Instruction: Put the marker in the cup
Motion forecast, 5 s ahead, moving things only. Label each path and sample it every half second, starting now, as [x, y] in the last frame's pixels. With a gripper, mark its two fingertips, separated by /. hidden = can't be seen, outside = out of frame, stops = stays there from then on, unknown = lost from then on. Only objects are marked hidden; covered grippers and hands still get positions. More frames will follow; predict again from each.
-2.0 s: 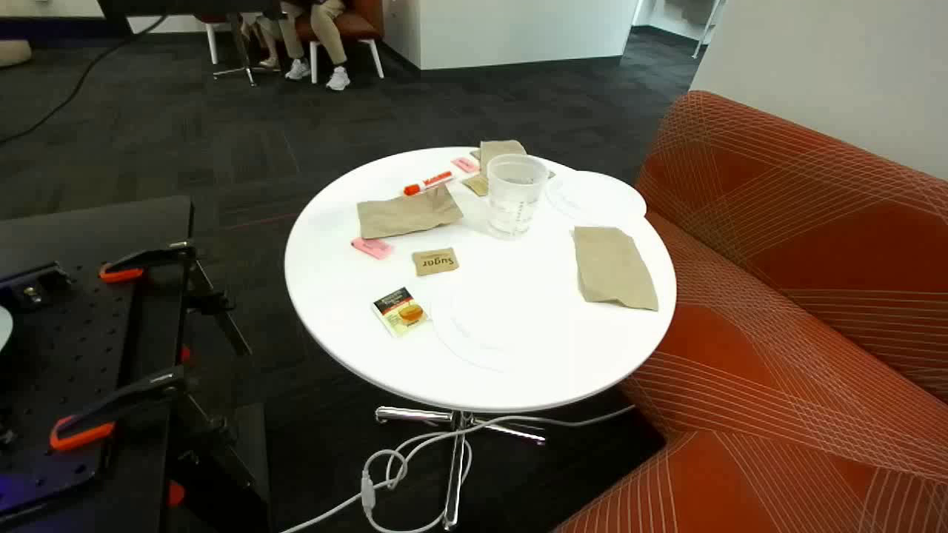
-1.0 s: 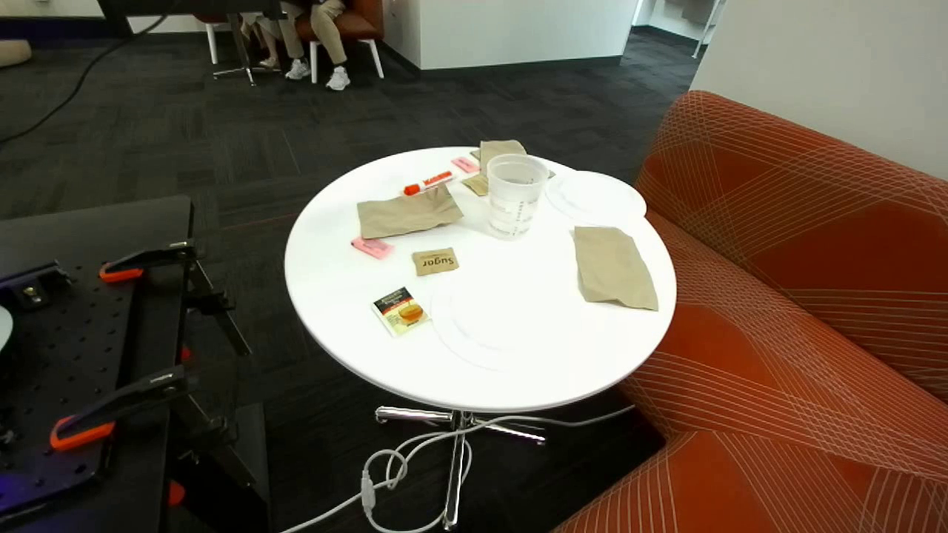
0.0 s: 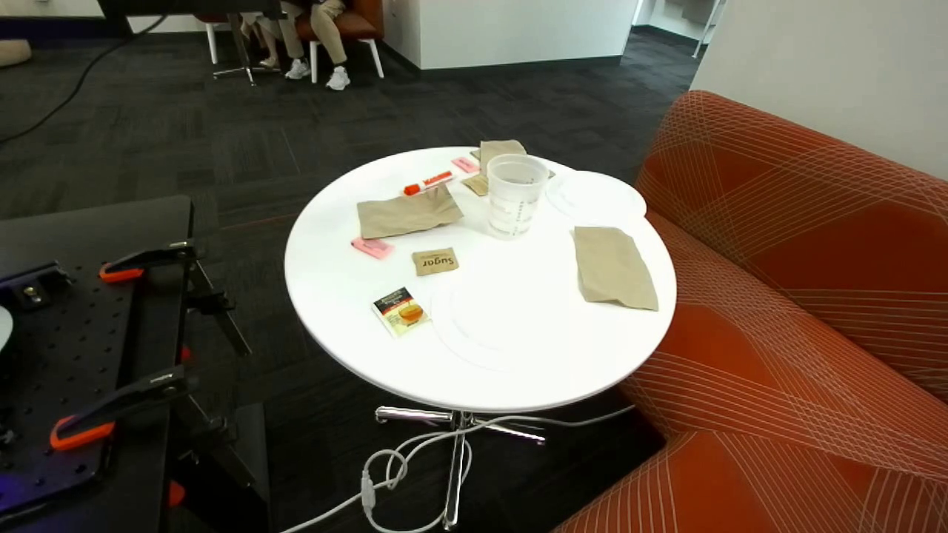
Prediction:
red and white marker: [432, 182] [432, 182] [432, 182] [432, 182] [432, 182] [432, 182] [432, 182] [433, 183] [434, 175] [427, 123] [421, 75]
gripper: outside [410, 72]/[373, 55] [410, 123]/[376, 103] [428, 149]/[396, 128] [453, 159]/[423, 138] [463, 179]/[434, 157] [463, 189]/[437, 168] [458, 187]/[448, 178] [454, 179]/[448, 174] [450, 128]/[445, 123] [451, 53]/[444, 50]

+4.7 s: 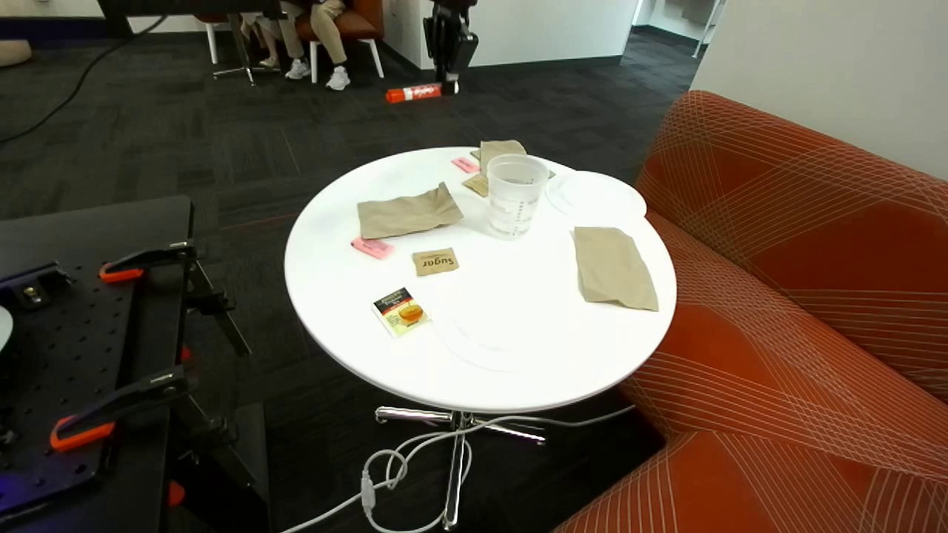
red and white marker: [422, 92] [419, 60] [433, 67] [448, 76] [478, 68] [509, 57] [541, 47] [520, 55] [509, 77] [500, 98] [499, 101]
gripper: [448, 93]/[442, 90] [449, 59]/[443, 56] [458, 64]/[454, 61] [472, 73]/[472, 70] [502, 63]/[505, 59] [543, 40]/[549, 37] [548, 30]/[561, 27] [515, 32]/[531, 30] [517, 54]/[532, 53] [487, 98]/[500, 98] [481, 112]/[494, 111]

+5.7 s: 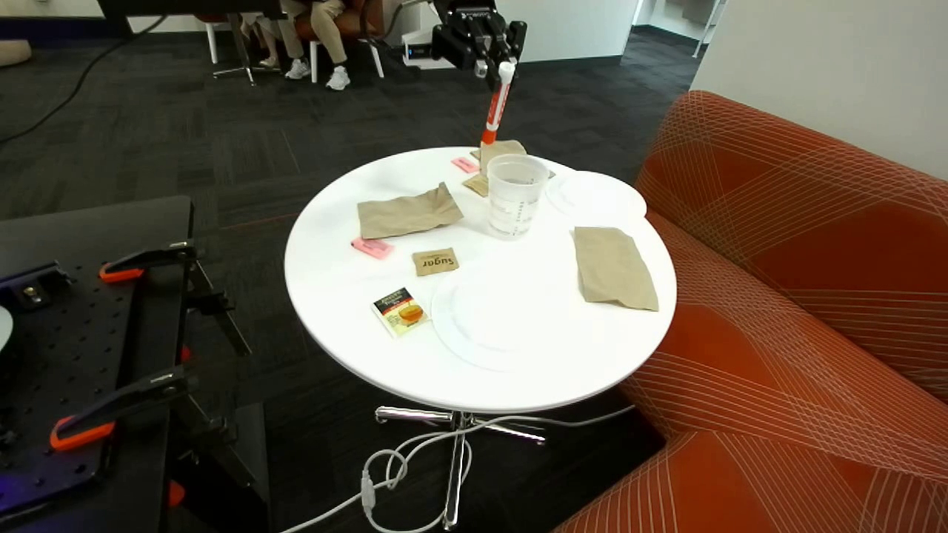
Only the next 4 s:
red and white marker: [498, 104] [521, 104] [532, 120] [529, 142] [524, 161] [518, 175] [514, 198] stops
gripper: [498, 87]/[511, 86] [525, 82]/[539, 81] [535, 106]/[548, 105] [533, 128]/[546, 127] [528, 149]/[540, 149] [521, 160]/[538, 160] [505, 147]/[550, 146] [502, 112]/[554, 110] [497, 62]/[552, 64]

